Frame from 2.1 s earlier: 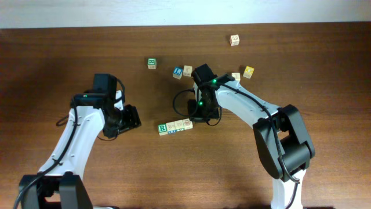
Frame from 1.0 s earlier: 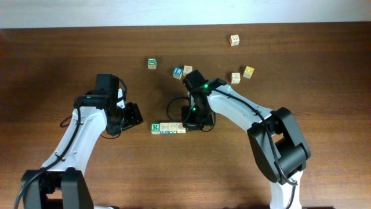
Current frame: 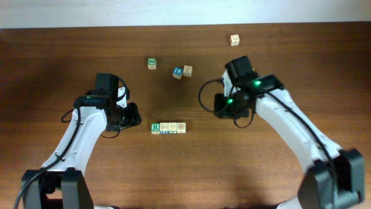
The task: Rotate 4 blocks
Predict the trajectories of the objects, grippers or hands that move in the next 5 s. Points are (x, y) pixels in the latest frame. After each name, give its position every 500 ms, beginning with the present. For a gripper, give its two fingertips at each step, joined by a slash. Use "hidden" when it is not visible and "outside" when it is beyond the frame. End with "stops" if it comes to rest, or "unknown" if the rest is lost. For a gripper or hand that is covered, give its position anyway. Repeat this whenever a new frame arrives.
robot's left gripper: (129, 123)/(141, 120) (132, 127)/(143, 124) (141, 126)/(141, 126) (142, 126)/(142, 126) (142, 126)/(142, 126) (142, 126)/(142, 126) (142, 127)/(142, 127) (143, 128)/(143, 128) (146, 128)/(146, 128) stops
robot's right gripper: (214, 113)/(219, 114) (206, 122)/(209, 123) (202, 122)/(202, 122) (200, 123)/(200, 123) (200, 123)/(200, 123) (199, 123)/(199, 123) (198, 123)/(198, 123) (198, 123)/(198, 123) (197, 123)/(198, 123) (196, 125)/(196, 125) (194, 125)/(194, 125)

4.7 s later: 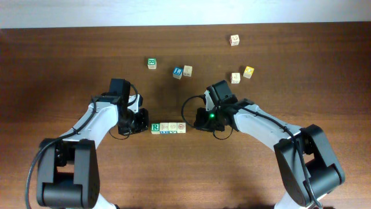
robot's right gripper: (195, 125)/(195, 125) (193, 126)/(193, 126) (193, 126)/(193, 126) (193, 126)/(193, 126) (191, 127)/(191, 127) (190, 129)/(190, 129) stops

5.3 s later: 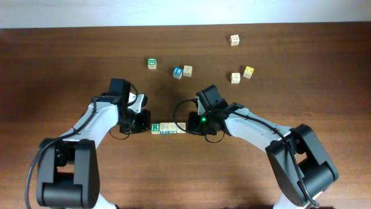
wooden block with blue side: (164, 128) (164, 128) (164, 128) (165, 128) (165, 128) (164, 128) (162, 128) (160, 128) (157, 127) (154, 127) (153, 128)
wooden block with green side: (173, 128) (173, 128) (173, 128) (174, 128) (174, 128) (173, 128) (171, 128) (168, 127) (164, 125) (159, 124) (157, 124)
wooden block with red letter: (181, 128) (181, 128) (182, 128) (182, 128) (182, 128) (181, 127) (179, 128) (176, 126) (171, 123) (165, 121) (161, 120)
robot's right gripper: (187, 129)/(187, 129) (187, 129)/(187, 129) (187, 129)/(187, 129) (187, 129)/(188, 129) (187, 130)/(188, 130) (187, 130)/(187, 130) (185, 129)/(185, 129) (181, 129)/(182, 129) (178, 125)/(178, 125) (170, 121)/(171, 121) (162, 121)/(162, 121)

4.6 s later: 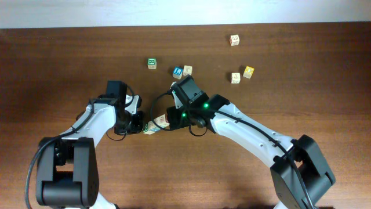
green R letter block: (148, 129) (150, 131) (151, 132) (153, 132) (154, 132) (157, 131) stops
wooden block with red letter: (164, 120) (160, 121) (157, 121) stops
robot's left gripper: (144, 129)/(144, 129) (145, 130)/(145, 130) (147, 132)/(147, 132) (149, 132)/(149, 132) (150, 132)/(150, 132) (151, 128)/(151, 128) (150, 127)/(150, 127) (134, 116)/(134, 116) (129, 107)/(129, 107) (88, 77)/(122, 77) (86, 77)/(121, 78)
robot's right gripper: (169, 120)/(169, 120) (162, 121)/(162, 121) (160, 120)/(160, 120) (158, 121)/(158, 121) (157, 121)/(157, 121) (156, 122)/(156, 122) (155, 122)/(156, 122) (155, 122)/(156, 122) (152, 106)/(157, 104) (214, 78)/(250, 68) (275, 110)/(317, 96)

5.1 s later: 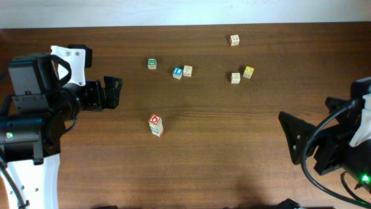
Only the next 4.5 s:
robot's left gripper: (86, 77)/(121, 78) (86, 77)/(121, 78) (86, 77)/(120, 78) (86, 77)/(120, 78) (86, 77)/(120, 78) (82, 79)/(119, 83) (96, 115)/(131, 125) (104, 126)/(134, 136) stops
robot's right gripper: (276, 112)/(319, 98) (269, 85)/(311, 77) (262, 121)/(294, 115) (254, 130)/(284, 124) stops

